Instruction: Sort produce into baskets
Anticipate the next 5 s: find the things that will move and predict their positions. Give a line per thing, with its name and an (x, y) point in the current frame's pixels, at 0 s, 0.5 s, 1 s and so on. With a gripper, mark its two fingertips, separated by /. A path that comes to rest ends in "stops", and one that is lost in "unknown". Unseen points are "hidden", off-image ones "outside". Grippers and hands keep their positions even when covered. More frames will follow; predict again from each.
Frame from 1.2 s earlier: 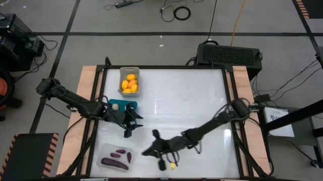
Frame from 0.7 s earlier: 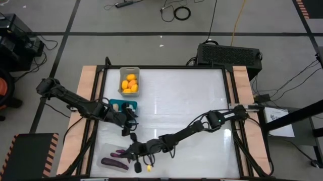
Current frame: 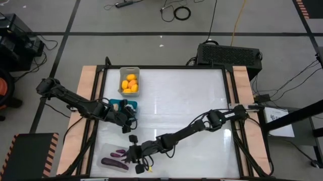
robot's left gripper: (137, 113)/(137, 120) (139, 112)/(140, 119) (148, 106)/(147, 114) (135, 99)/(135, 107) (130, 101)/(129, 108) (127, 99)/(127, 105) (127, 97)/(128, 103) (124, 91)/(127, 96) stops
robot's right gripper: (121, 159)/(120, 156) (139, 148)/(138, 142) (160, 127)/(158, 122) (175, 111)/(175, 106) (186, 109)/(187, 105) (195, 105)/(195, 101) (196, 109)/(196, 105) stops

